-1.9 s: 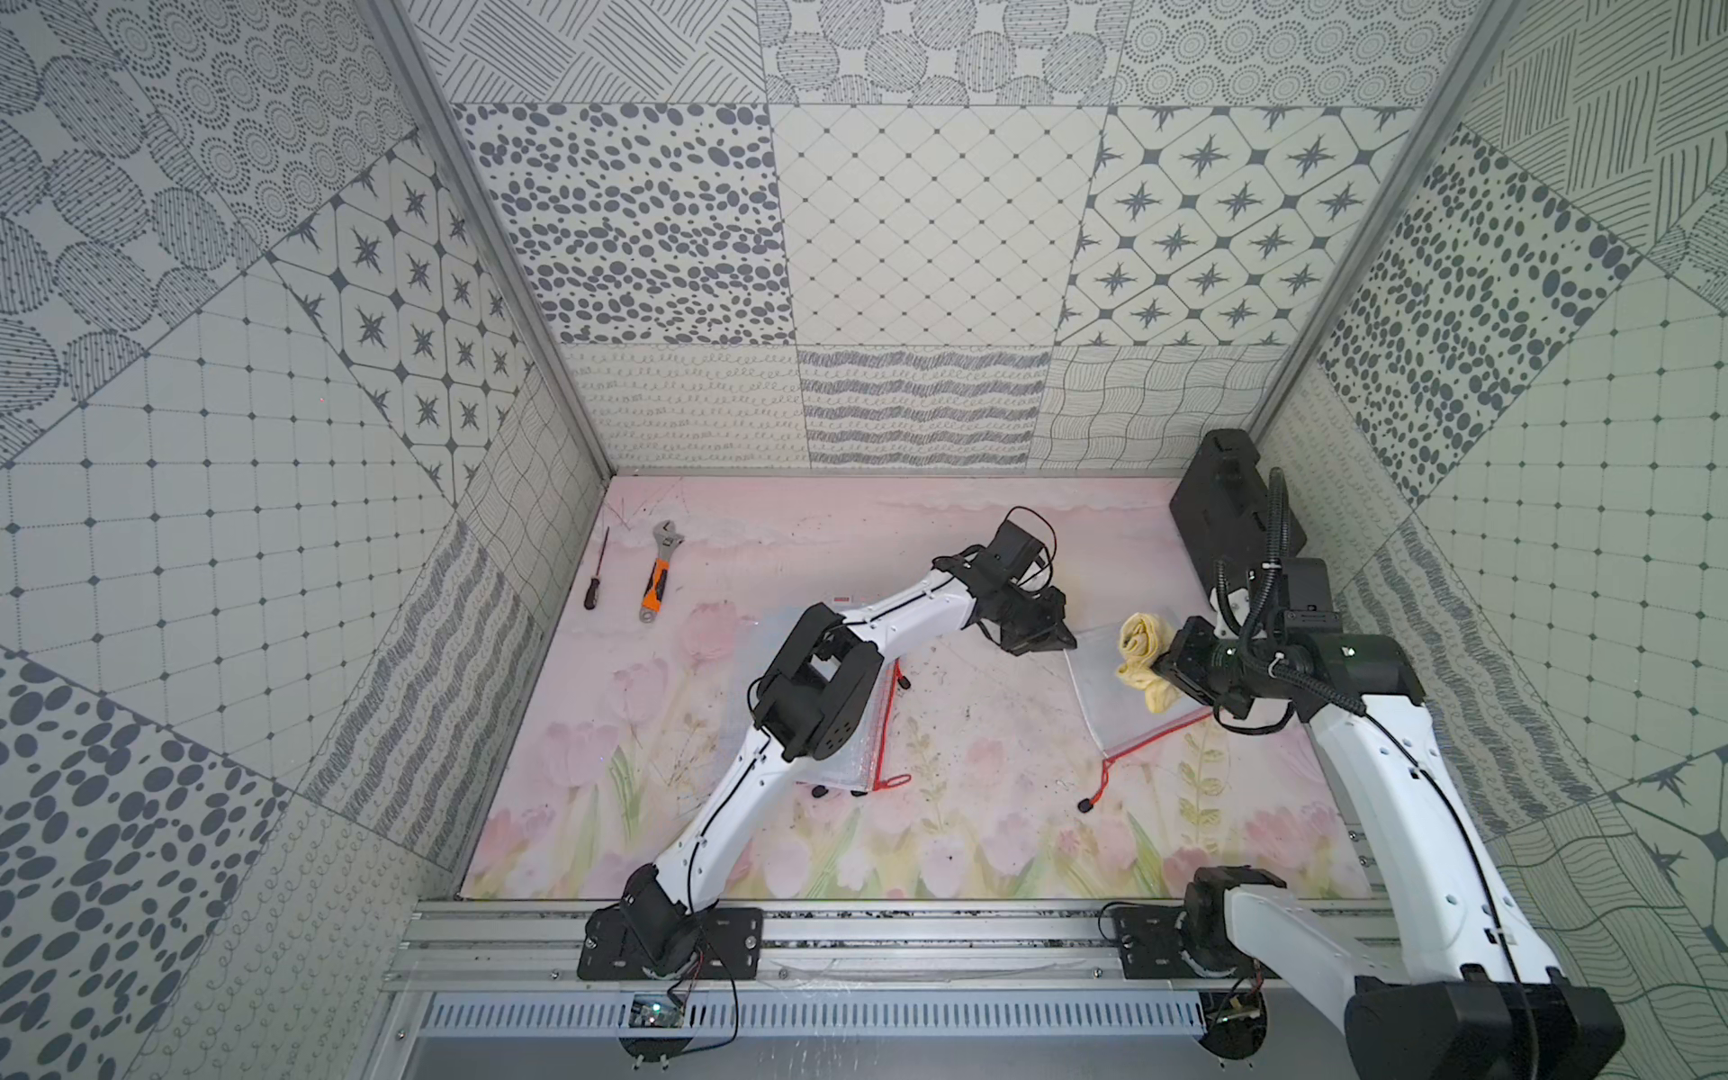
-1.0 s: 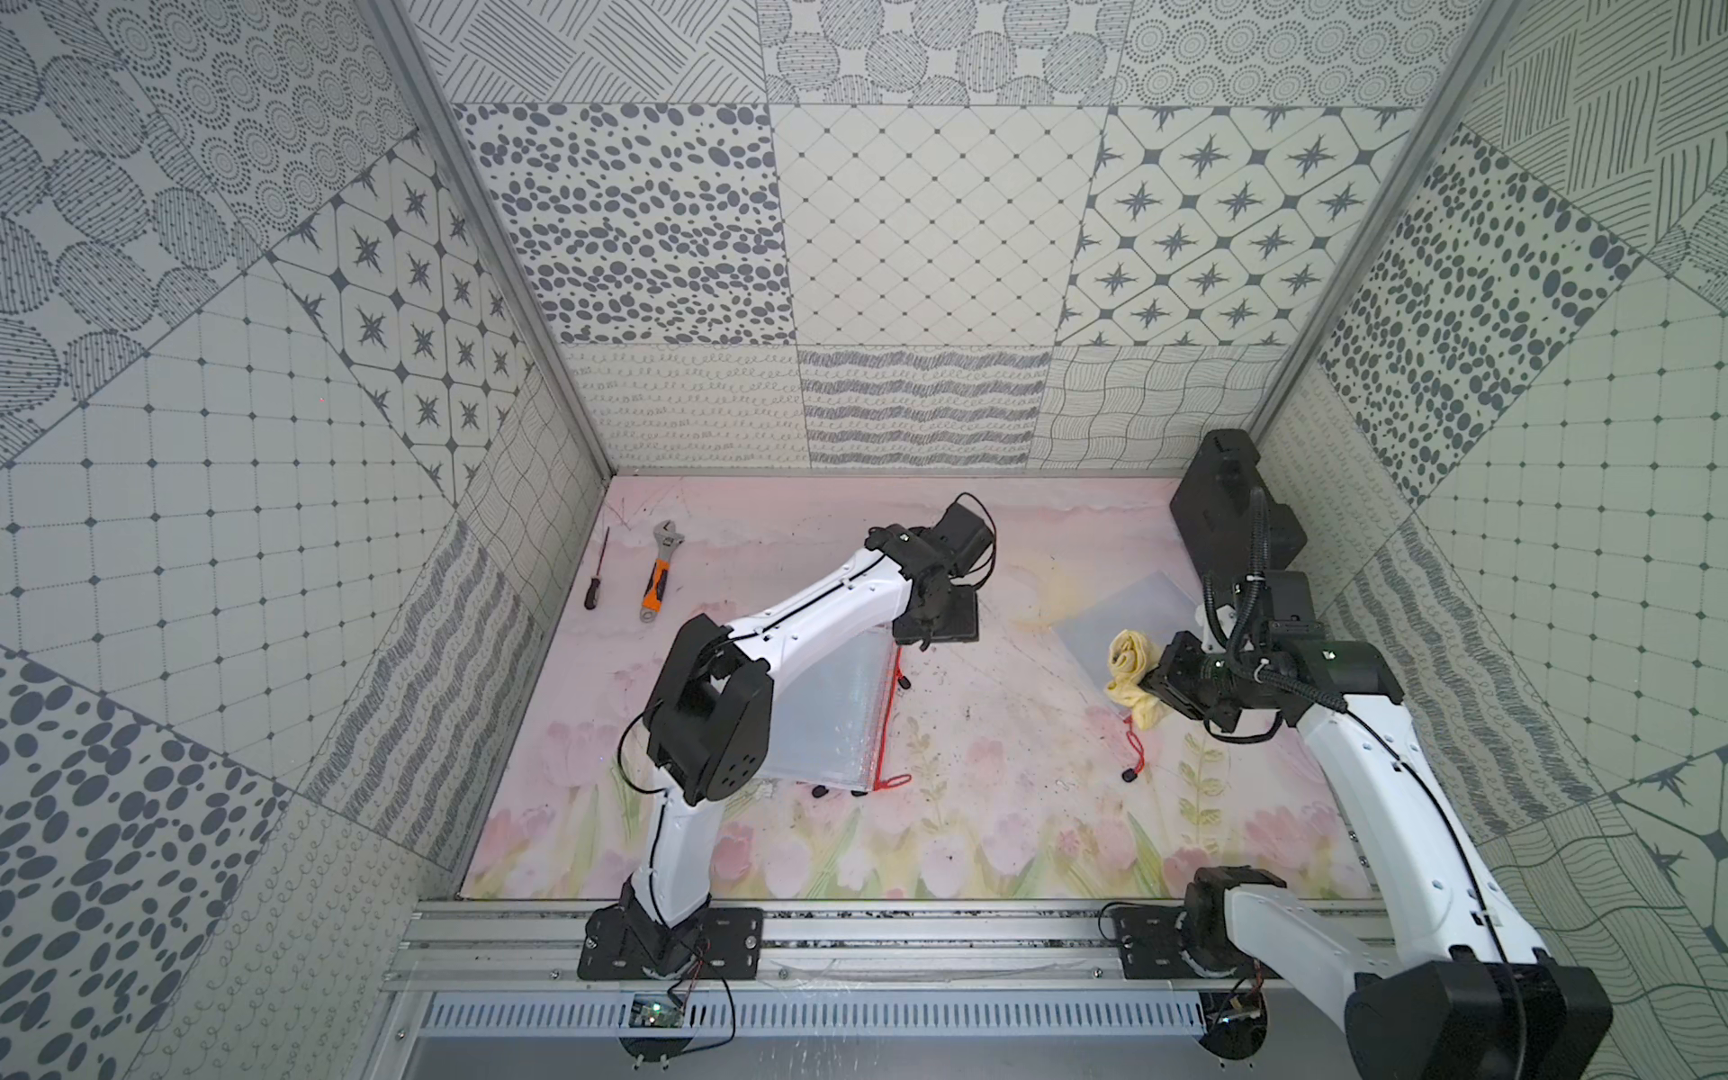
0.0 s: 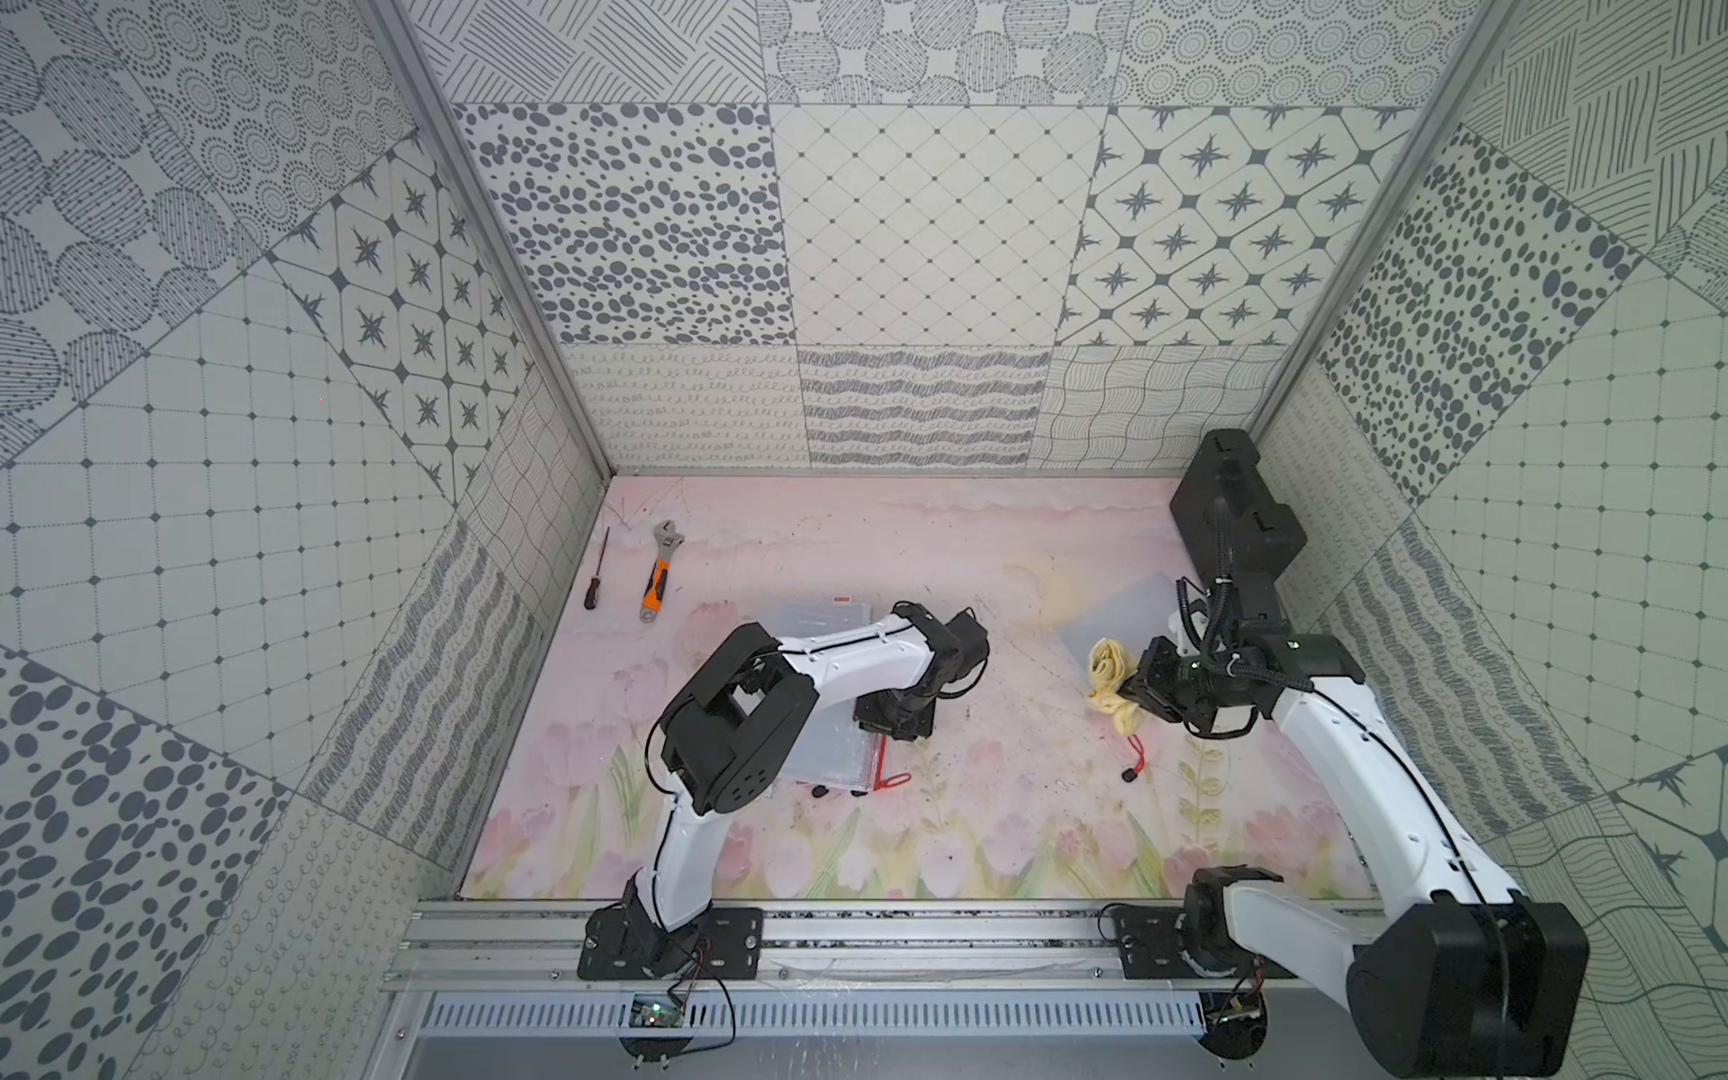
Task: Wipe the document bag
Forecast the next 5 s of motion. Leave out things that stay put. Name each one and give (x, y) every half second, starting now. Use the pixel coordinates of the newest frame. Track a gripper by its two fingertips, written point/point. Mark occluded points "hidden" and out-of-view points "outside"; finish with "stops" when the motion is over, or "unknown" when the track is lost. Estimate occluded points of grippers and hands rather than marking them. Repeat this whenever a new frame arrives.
yellow cloth: (1112, 683) (1113, 686) (1107, 693) (1067, 713) (1034, 710) (1031, 713) (1033, 715) (1034, 718) (1036, 714) (984, 700) (995, 679)
clear document bag with red zipper: (815, 694) (850, 678) (972, 648) (996, 699) (1002, 686) (1004, 688) (1021, 687) (1037, 686) (1030, 690) (998, 721) (991, 719)
robot's left gripper: (869, 725)/(889, 730) (891, 699)/(891, 699) (1015, 635)/(1016, 635) (950, 702)/(963, 696) (919, 736)/(950, 723) (945, 727)/(969, 714) (973, 715)/(988, 703) (982, 705)/(985, 703) (979, 704)/(979, 704) (932, 743)/(933, 743) (929, 742)/(929, 742)
robot's right gripper: (1118, 690)/(1123, 694) (1117, 693)/(1121, 697) (1122, 695)/(1126, 699) (1079, 718)/(1084, 721) (1046, 718)/(1051, 720) (1041, 721)/(1045, 724) (1042, 725)/(1046, 727) (1042, 728)/(1047, 730) (1044, 726)/(1049, 728) (981, 716)/(986, 717) (1025, 680)/(1030, 681)

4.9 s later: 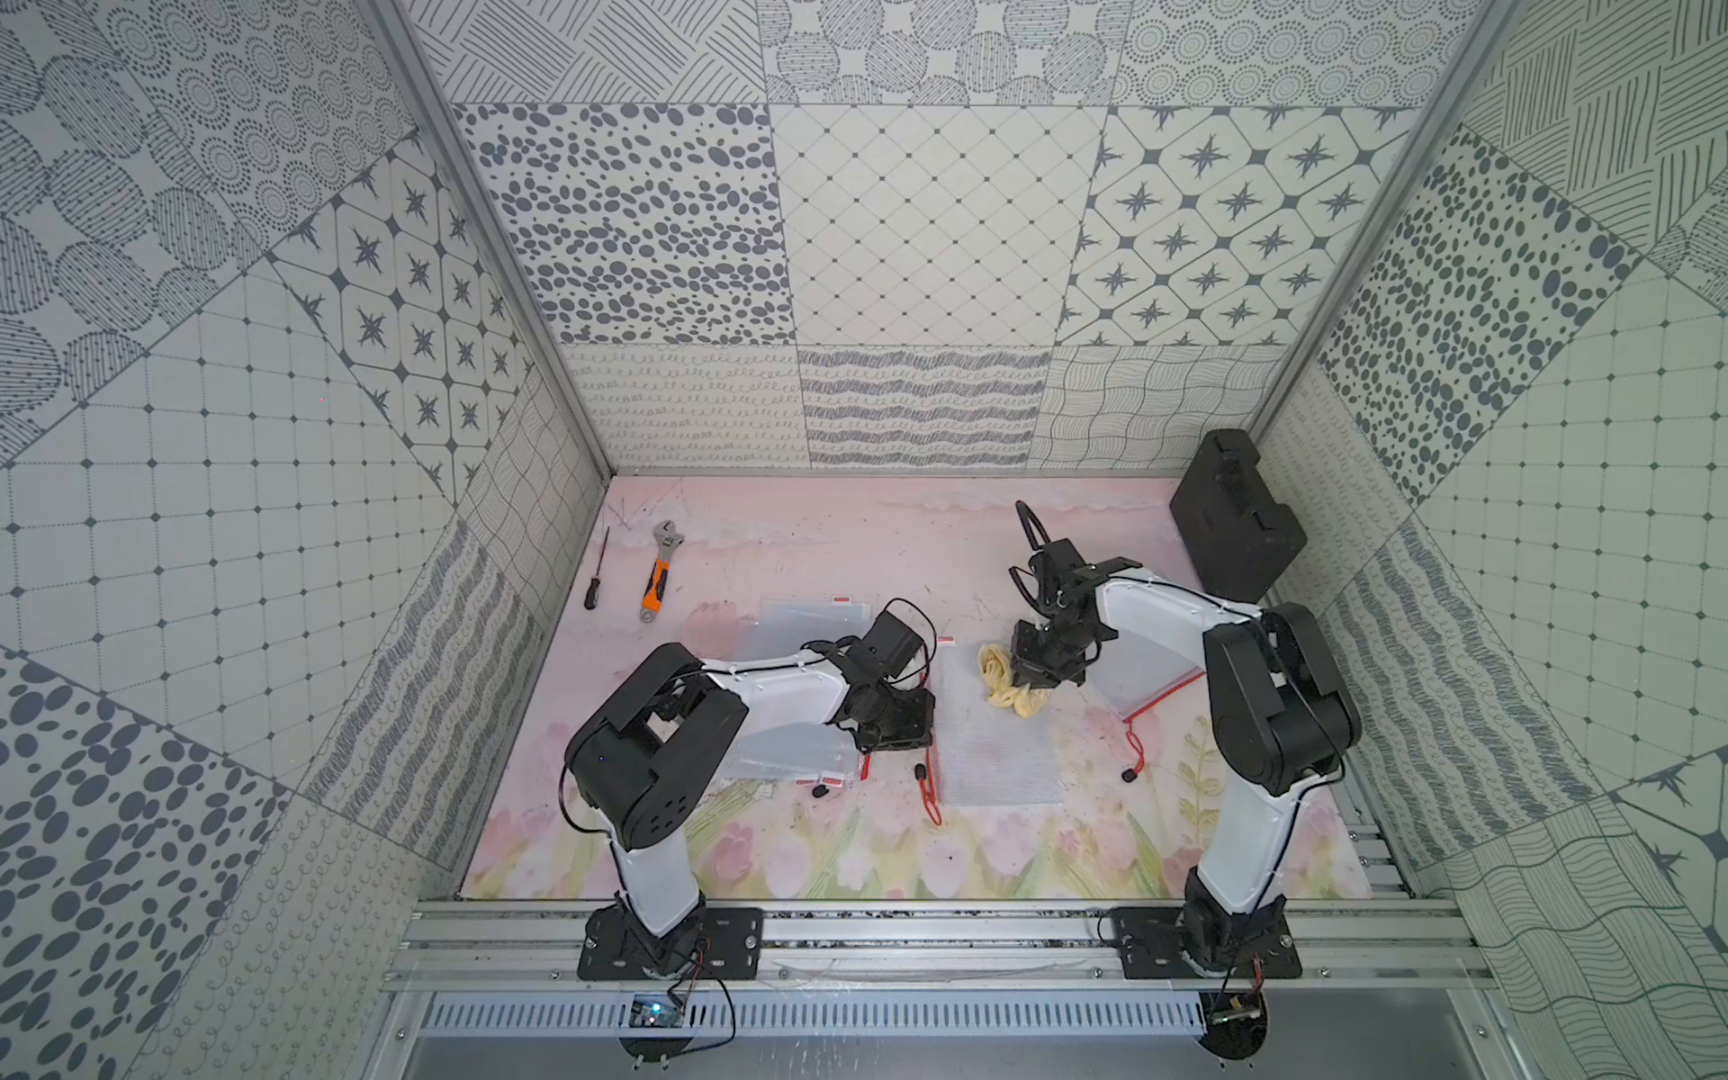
yellow cloth: (1010, 680) (937, 675) (959, 672) (945, 663) (943, 676) (940, 686) (943, 649) (958, 686) (985, 696) (984, 677) (957, 690)
robot's right gripper: (1015, 685)/(1019, 687) (928, 671)/(932, 672) (1018, 674)/(1022, 676) (942, 658)/(947, 660) (991, 655)/(995, 657) (944, 688)/(949, 689) (941, 636)/(945, 637) (977, 722)/(982, 723) (1008, 677)/(1012, 679) (945, 709)/(950, 710) (1023, 675)/(1027, 677)

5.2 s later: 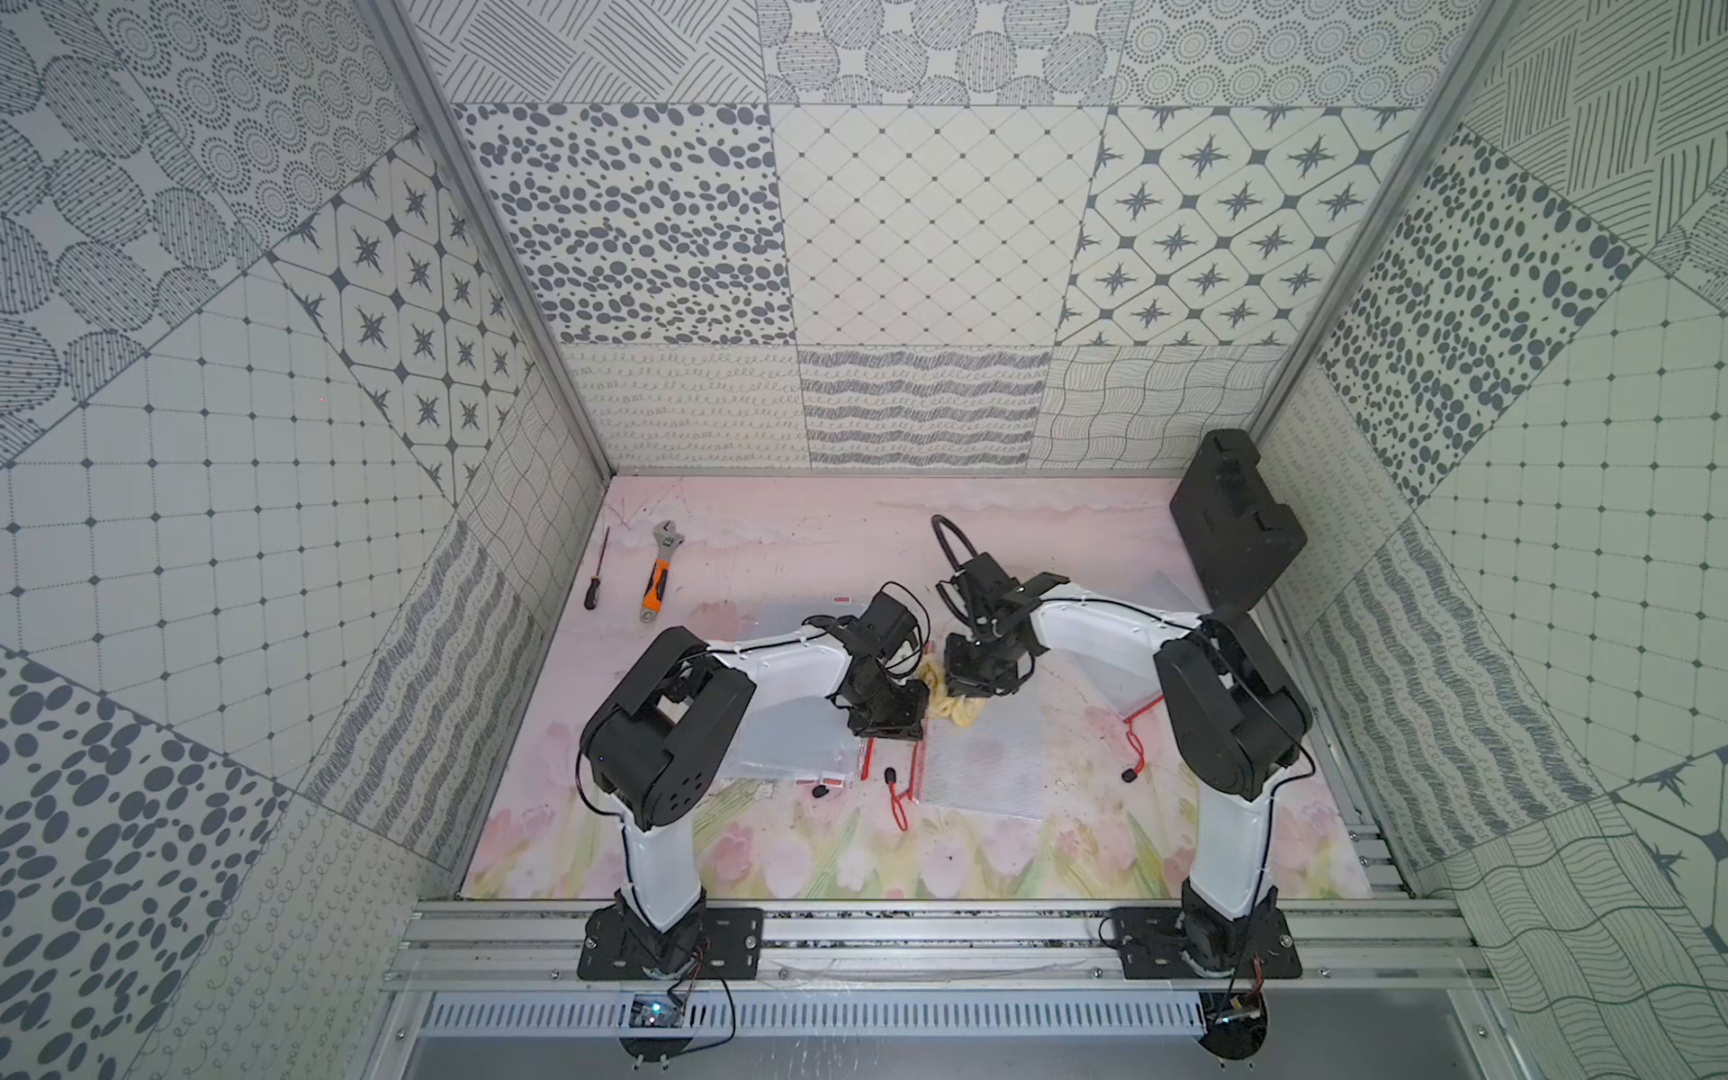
yellow cloth: (948, 691) (1003, 694) (998, 696) (970, 703) (943, 709) (958, 710) (988, 719) (922, 745) (912, 750) (922, 748) (980, 741)
clear document bag with red zipper: (980, 726) (983, 739) (978, 728) (971, 712) (965, 697) stops
robot's right gripper: (952, 692)/(957, 694) (997, 705)/(1001, 707) (930, 731)/(935, 732) (1049, 715)/(1053, 717) (922, 718)/(927, 720) (1015, 716)/(1020, 718) (955, 730)/(960, 732) (930, 739)/(935, 740) (1012, 751)/(1017, 753) (940, 745)/(944, 746) (1041, 760)/(1046, 762)

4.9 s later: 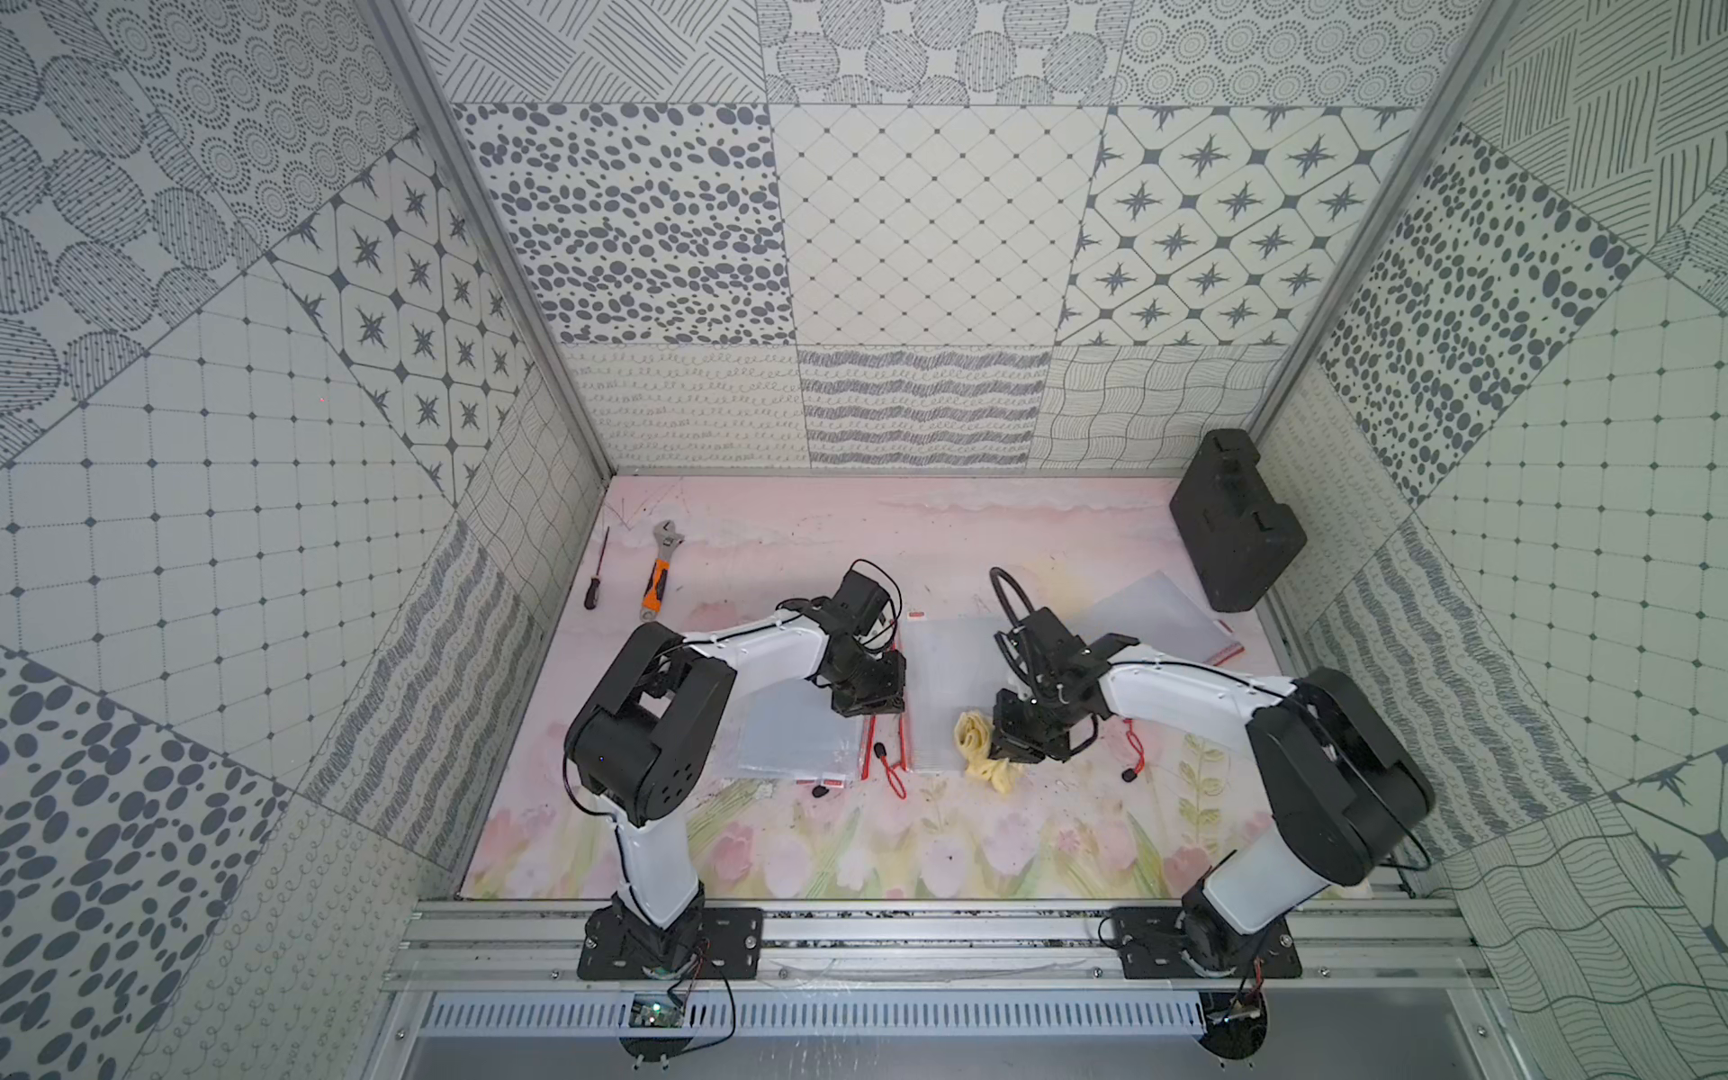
yellow cloth: (983, 748) (973, 720) (957, 698) (928, 687) (990, 686) (1058, 686) (1063, 704) (999, 685) (961, 678) (950, 683) (942, 686)
clear document bag with red zipper: (964, 691) (964, 691) (964, 689) (964, 683) (888, 658) (807, 632) (947, 647) (920, 652) (902, 653) stops
robot's left gripper: (902, 708)/(902, 708) (901, 707)/(902, 707) (902, 705)/(902, 704) (905, 698)/(905, 698) (889, 664)/(889, 664) (775, 618)/(776, 618) (931, 647)/(938, 652) (886, 637)/(951, 644) (780, 685)/(820, 647) (809, 678)/(827, 651) (819, 677)/(836, 651)
robot's right gripper: (991, 757)/(996, 759) (950, 711)/(955, 712) (1031, 707)/(1035, 710) (926, 687)/(930, 688) (1068, 684)/(1072, 687) (1063, 695)/(1067, 698) (1068, 711)/(1072, 713) (1035, 693)/(1039, 695) (955, 679)/(960, 680) (954, 680)/(959, 681) (949, 691)/(953, 692)

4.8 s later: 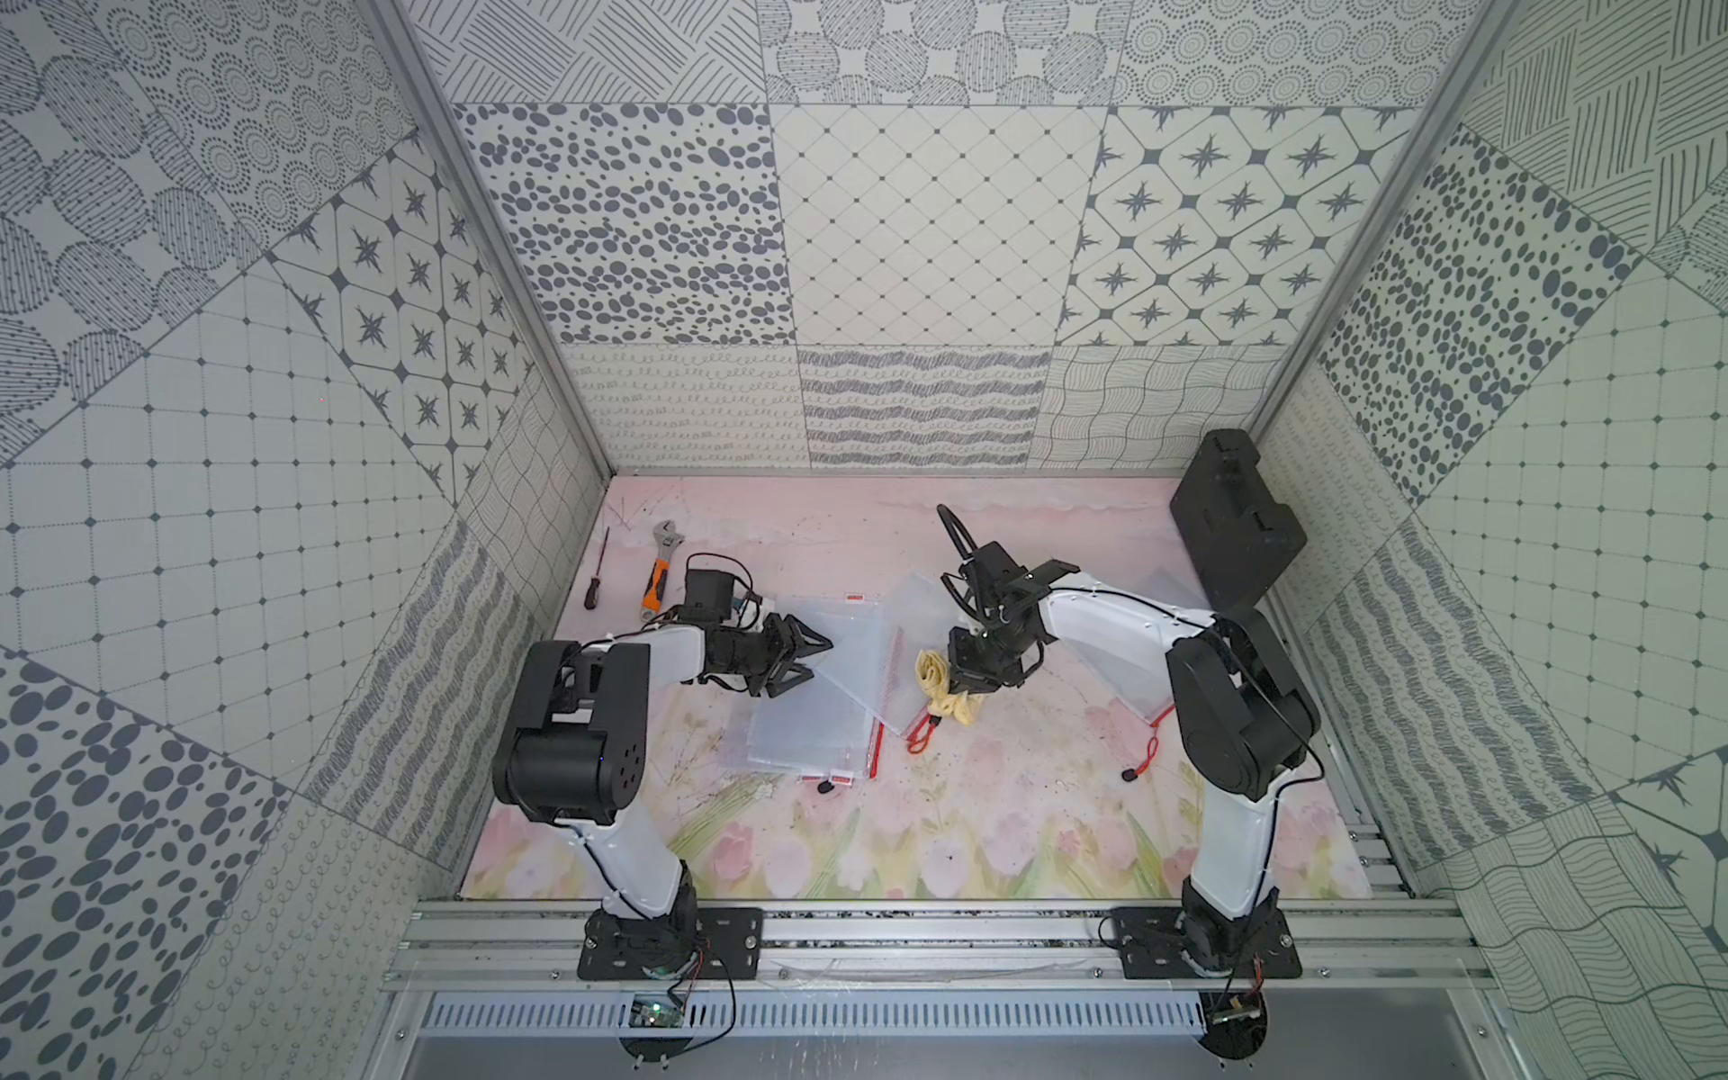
yellow cloth: (942, 686) (940, 688) (946, 692) (958, 679) (953, 694) (1000, 681) (1019, 663) (1006, 661) (1003, 678) (967, 690) (977, 679)
clear document bag with red zipper: (902, 653) (902, 653) (902, 653) (970, 694) (1020, 726) (1023, 729) (1023, 729) (1011, 734) (976, 743) (982, 735) (991, 720)
robot's left gripper: (814, 673)/(831, 647) (829, 677)/(844, 655) (840, 667)/(844, 663) (898, 667)/(898, 667) (934, 722)/(935, 722) (934, 719)/(934, 719) (934, 722)/(934, 722) (929, 722)/(930, 721) (927, 729)/(927, 729) (909, 722)/(910, 722) (903, 711)/(904, 711)
robot's right gripper: (949, 691)/(954, 692) (948, 692)/(953, 693) (948, 699)/(953, 700) (991, 654)/(995, 655) (943, 721)/(947, 722) (1013, 678)/(1018, 680) (956, 699)/(960, 700) (1059, 644)/(1063, 646) (957, 710)/(962, 711) (1030, 635)/(1035, 637) (941, 739)/(946, 739)

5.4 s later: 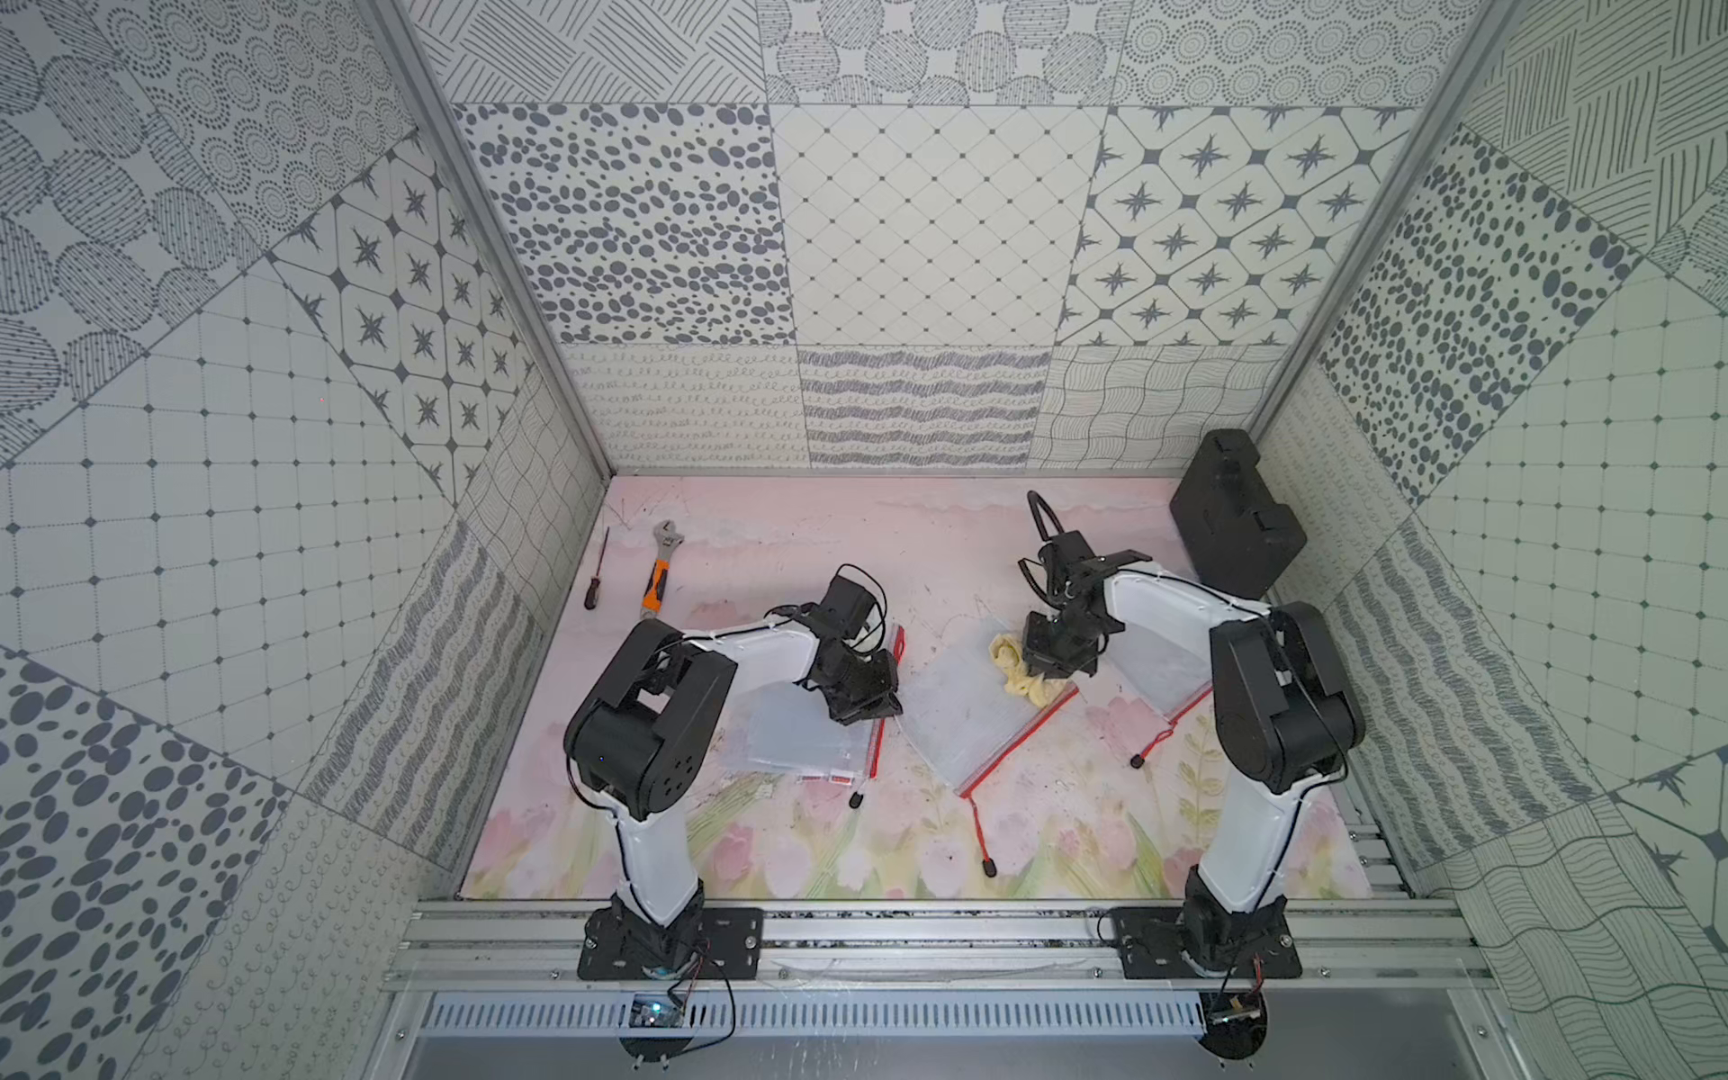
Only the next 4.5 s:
yellow cloth: (1021, 667) (979, 695) (974, 703) (968, 738) (1013, 682) (1048, 671) (1042, 683) (953, 696) (1041, 626) (1215, 562)
clear document bag with red zipper: (983, 707) (983, 706) (983, 706) (983, 705) (968, 705) (967, 705) (970, 705) (974, 707) (972, 684) (1037, 636)
robot's left gripper: (900, 711)/(901, 711) (900, 712)/(900, 712) (900, 712)/(901, 711) (896, 713)/(896, 712) (883, 714)/(884, 714) (886, 713)/(887, 713) (887, 712)/(887, 712) (888, 709)/(888, 709) (905, 668)/(905, 668) (1026, 589)/(1026, 589)
robot's right gripper: (1027, 675)/(1032, 677) (941, 732)/(945, 732) (1059, 667)/(1064, 669) (957, 768)/(962, 769) (1079, 681)/(1084, 683) (958, 723)/(963, 724) (1037, 684)/(1043, 685) (968, 696)/(973, 697) (1045, 638)/(1050, 639) (1249, 555)/(1255, 558)

